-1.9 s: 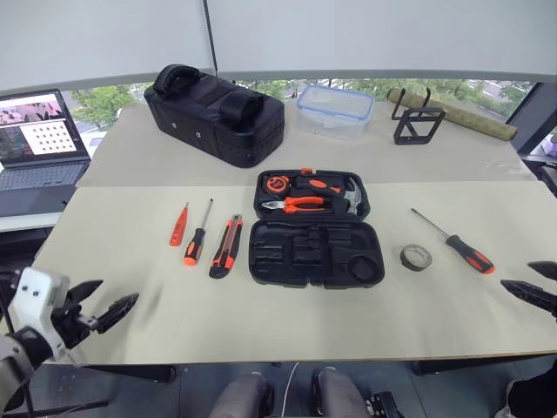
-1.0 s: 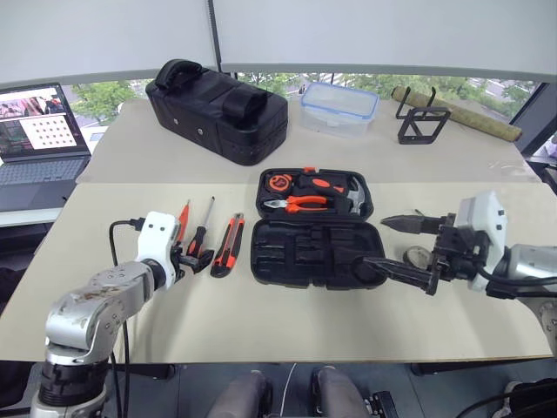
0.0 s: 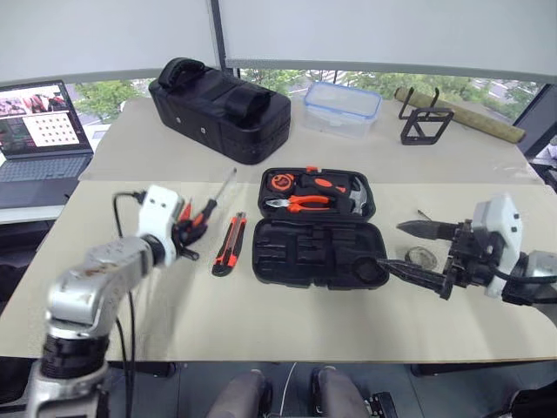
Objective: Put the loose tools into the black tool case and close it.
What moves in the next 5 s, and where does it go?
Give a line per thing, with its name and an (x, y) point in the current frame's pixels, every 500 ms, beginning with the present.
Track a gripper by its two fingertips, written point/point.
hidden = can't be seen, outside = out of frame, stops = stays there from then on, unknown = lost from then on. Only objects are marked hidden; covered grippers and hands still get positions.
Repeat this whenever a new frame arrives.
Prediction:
orange and black flathead screwdriver: (207, 209) (283, 217) (304, 225) (305, 227) (304, 227) (301, 228) (297, 228) stops
orange and black Phillips screwdriver: (460, 246) (466, 246) (467, 246) (467, 246) (466, 246) (462, 245) (458, 243) (457, 243) (459, 245) (369, 235) (343, 233)
black tape roll: (423, 259) (423, 259) (423, 259) (423, 259) (421, 258) (418, 256) (414, 253) stops
left gripper: (197, 221)/(207, 226) (264, 217)/(265, 226) (284, 222)/(282, 231) (299, 219)/(294, 225) (304, 222)/(298, 233) (284, 233)/(278, 258) (265, 243)/(259, 283) (264, 255)/(259, 305) (265, 247)/(265, 299) (260, 241)/(259, 286) (258, 241)/(256, 284)
right gripper: (396, 226)/(375, 260) (409, 239)/(389, 273) (414, 237)/(391, 269) (413, 236)/(389, 267) (426, 237)/(401, 267) (460, 239)/(434, 265) (495, 242)/(467, 264) (488, 239)/(462, 255) (471, 247)/(459, 256) (383, 230)/(384, 245) (357, 225)/(359, 242)

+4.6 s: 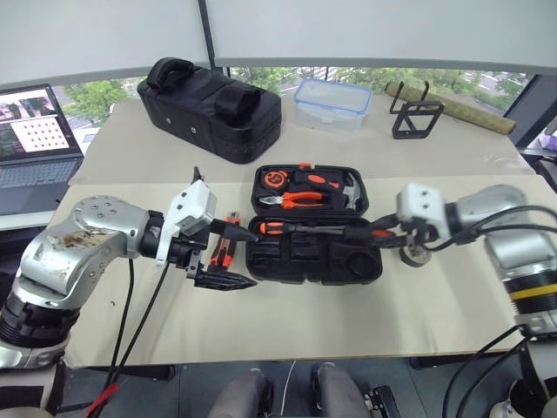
orange and black Phillips screwdriver: (351, 233) (341, 233) (338, 233) (336, 234) (332, 235) (329, 236) (328, 236) (328, 236) (330, 236) (339, 239) (331, 238)
black tape roll: (413, 253) (413, 253) (413, 253) (413, 253) (413, 253) (413, 253) (413, 253) (413, 253) (414, 254) (424, 259) (416, 255)
left gripper: (259, 239)/(258, 283) (257, 242)/(256, 284) (255, 239)/(257, 281) (255, 236)/(259, 278) (255, 233)/(259, 275) (255, 230)/(259, 271) (254, 227)/(259, 269) (250, 226)/(257, 266) (217, 228)/(232, 263) (104, 256)/(140, 267) (165, 224)/(172, 228)
right gripper: (366, 226)/(369, 243) (355, 224)/(356, 242) (343, 213)/(345, 245) (340, 211)/(342, 245) (339, 215)/(343, 245) (338, 219)/(343, 245) (324, 223)/(326, 244) (320, 229)/(322, 236) (321, 219)/(323, 231) (340, 206)/(336, 249) (331, 215)/(323, 258)

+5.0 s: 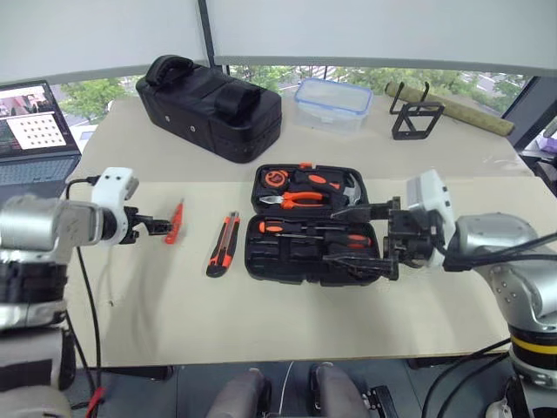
orange voltage tester pen: (176, 222) (178, 222) (208, 228) (254, 236) (290, 242) (285, 238) (282, 237) (284, 239) stops
left gripper: (165, 224)/(172, 228) (179, 219)/(185, 226) (208, 224)/(211, 231) (250, 232)/(250, 240) (284, 238)/(281, 246) (277, 234)/(275, 243) (274, 232)/(272, 242) (279, 233)/(276, 242) (289, 227)/(285, 233) (301, 225)/(298, 231) (287, 235)/(283, 241)
right gripper: (331, 215)/(323, 258) (328, 221)/(318, 265) (339, 228)/(326, 270) (351, 237)/(335, 275) (361, 244)/(343, 280) (361, 240)/(342, 276) (360, 238)/(341, 273) stops

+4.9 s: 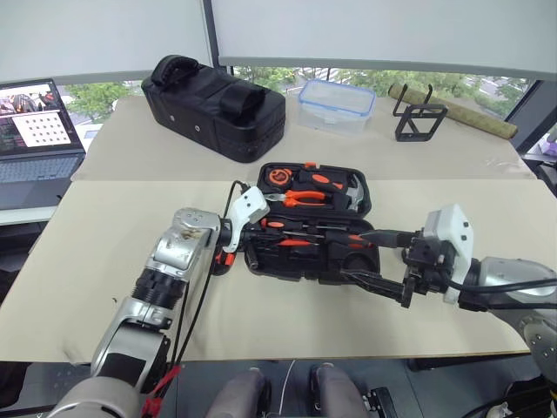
orange and black utility knife: (225, 245) (225, 245) (225, 245) (233, 244) (228, 245) (245, 248) (277, 251) (292, 264) (297, 262) (298, 262) (298, 257)
left gripper: (288, 236)/(285, 241) (281, 233)/(278, 239) (273, 231)/(271, 236) (175, 237)/(201, 250) (205, 241)/(231, 256) (233, 247)/(249, 262) (255, 247)/(263, 266) (267, 257)/(271, 274) (277, 256)/(279, 271) (281, 245)/(278, 253) (271, 253)/(269, 260)
right gripper: (359, 235)/(339, 272) (358, 235)/(339, 271) (357, 234)/(339, 270) (346, 232)/(335, 273) (338, 235)/(328, 275) (344, 242)/(332, 282) (356, 245)/(343, 286) (360, 250)/(345, 290) stops

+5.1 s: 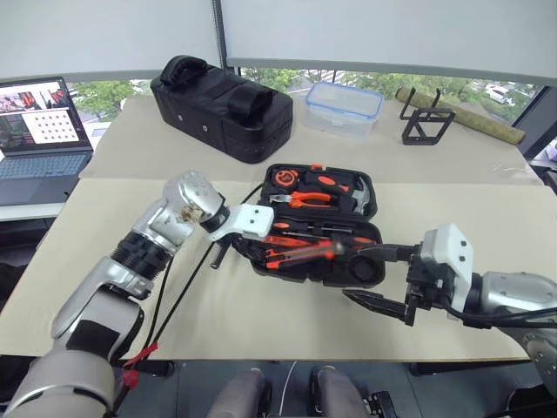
black tape roll: (418, 256) (418, 256) (418, 256) (418, 256) (418, 256) (418, 256) (418, 256) (418, 256) (420, 255) (404, 256) (360, 257)
left gripper: (269, 255)/(266, 263) (284, 244)/(280, 252) (325, 248)/(319, 254) (295, 253)/(292, 259) (298, 258)/(295, 264) (299, 244)/(295, 249) (292, 219)/(286, 233) (265, 222)/(266, 269) (265, 229)/(266, 276) (265, 233)/(265, 279) (262, 235)/(264, 279)
right gripper: (357, 252)/(342, 291) (357, 253)/(342, 292) (358, 254)/(342, 293) (359, 256)/(343, 294) (359, 255)/(343, 293) (360, 254)/(345, 293) (409, 248)/(387, 279) (440, 252)/(414, 274) (413, 255)/(392, 269) (397, 255)/(387, 262) (359, 255)/(349, 266)

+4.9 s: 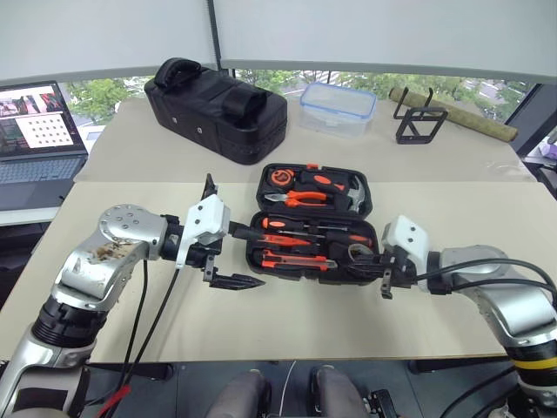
orange and black flathead screwdriver: (298, 226) (298, 226) (299, 233) (301, 250) (303, 268) (303, 272) (303, 272) (303, 272) (301, 253) (297, 229) (297, 246)
orange and black Phillips screwdriver: (332, 237) (332, 237) (334, 244) (339, 263) (344, 281) (342, 284) (342, 284) (342, 284) (339, 262) (332, 239) (332, 256)
orange voltage tester pen: (282, 240) (282, 240) (283, 248) (287, 269) (290, 289) (289, 293) (289, 293) (289, 293) (289, 273) (284, 246) (283, 263)
orange and black utility knife: (292, 261) (292, 261) (294, 270) (299, 293) (304, 315) (303, 320) (303, 320) (303, 320) (303, 296) (296, 267) (295, 284)
black tape roll: (360, 256) (359, 263) (362, 274) (371, 295) (380, 315) (379, 317) (379, 317) (379, 317) (376, 291) (365, 266) (366, 283)
black tool case: (312, 225) (312, 225) (313, 232) (318, 250) (323, 268) (322, 271) (321, 271) (321, 271) (319, 242) (315, 210) (317, 236)
left gripper: (265, 237)/(265, 283) (250, 226)/(256, 264) (237, 230)/(246, 253) (243, 257)/(247, 271) (249, 283)/(248, 290) (220, 248)/(230, 258) (259, 220)/(264, 226) (259, 215)/(261, 221) (252, 196)/(253, 202) (249, 168)/(250, 176) (245, 201)/(246, 209)
right gripper: (355, 257)/(346, 266) (374, 245)/(365, 262) (396, 245)/(388, 256) (396, 266)/(393, 275) (396, 286)/(397, 294) (418, 242)/(403, 254) (391, 217)/(367, 227) (372, 214)/(365, 219) (370, 189)/(369, 195) (379, 170)/(379, 177) (386, 202)/(385, 210)

